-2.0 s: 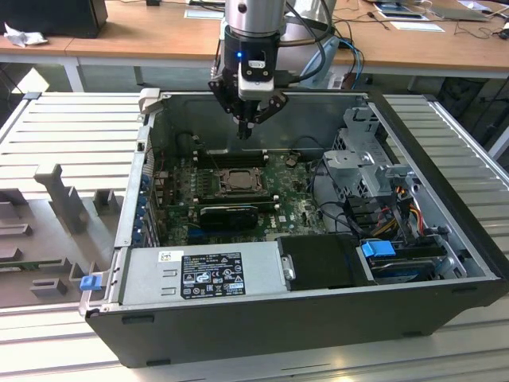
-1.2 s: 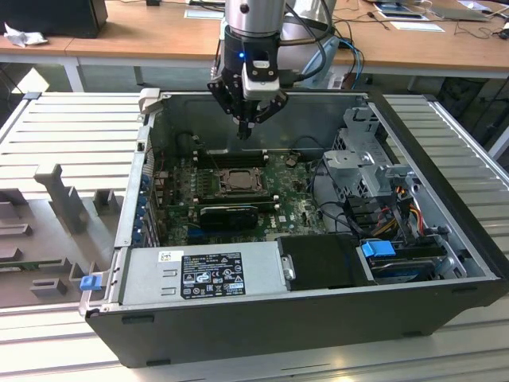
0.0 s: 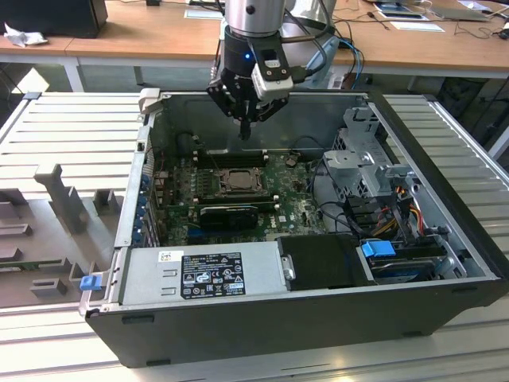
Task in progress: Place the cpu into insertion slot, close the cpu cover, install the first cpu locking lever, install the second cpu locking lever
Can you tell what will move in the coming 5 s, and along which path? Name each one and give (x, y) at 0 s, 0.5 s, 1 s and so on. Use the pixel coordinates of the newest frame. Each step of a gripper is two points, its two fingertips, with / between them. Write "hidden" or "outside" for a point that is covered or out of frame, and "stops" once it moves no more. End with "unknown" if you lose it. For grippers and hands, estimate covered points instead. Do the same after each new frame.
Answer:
gripper: (245, 139)/(245, 139) (245, 139)/(245, 139) (246, 140)/(245, 140) (247, 141)/(246, 141) (247, 142)/(247, 142) (243, 144)/(243, 144) (238, 147)/(237, 147) (237, 150)/(237, 150) (234, 155)/(234, 155) (220, 156)/(220, 156) (215, 157)/(214, 157)

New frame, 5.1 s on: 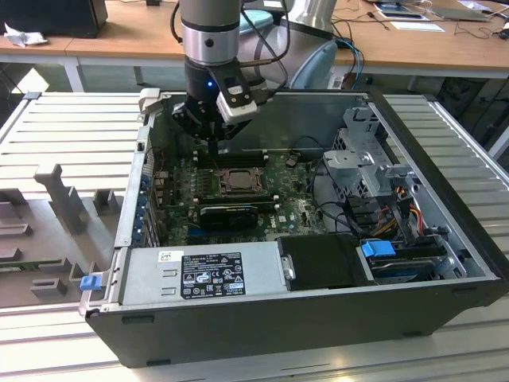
gripper: (211, 157)/(211, 157) (200, 158)/(200, 158) (198, 156)/(198, 156) (198, 151)/(198, 151) (201, 151)/(201, 151) (204, 151)/(204, 151) (207, 151)/(207, 151) (209, 151)/(208, 151) (210, 151)/(210, 150) stops

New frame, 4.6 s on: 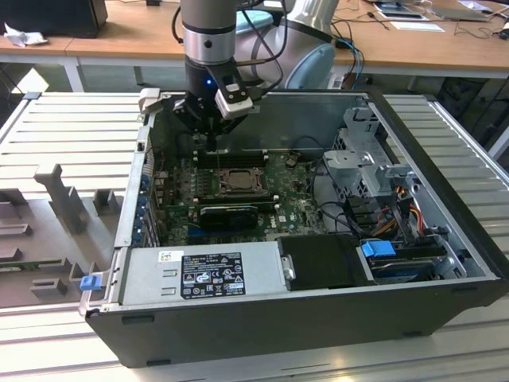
metal CPU locking lever: (218, 157) (219, 157) (219, 157) (220, 157) (222, 157) (227, 159) (232, 160) (236, 162) stops
gripper: (212, 150)/(212, 150) (213, 150)/(213, 150) (214, 150)/(214, 150) (215, 150)/(215, 150) (216, 150)/(216, 150) (218, 150)/(218, 150) (219, 150)/(219, 150) (220, 150)/(220, 150) (223, 151)/(223, 151) stops

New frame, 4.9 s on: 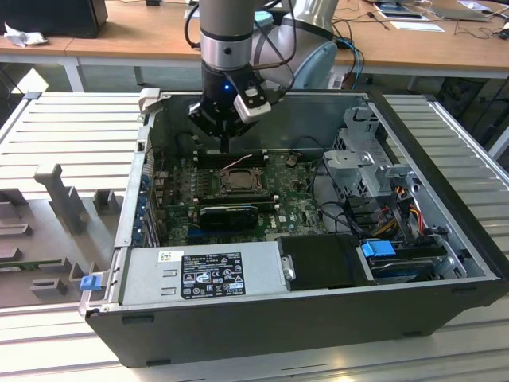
gripper: (225, 152)/(225, 152) (226, 153)/(226, 153) (227, 156)/(226, 156) (231, 156)/(230, 156) (233, 157)/(233, 157) (235, 157)/(235, 157) (237, 158)/(237, 158) (239, 160)/(238, 160) (241, 161)/(241, 161) (245, 163)/(244, 163) (246, 164)/(246, 164)

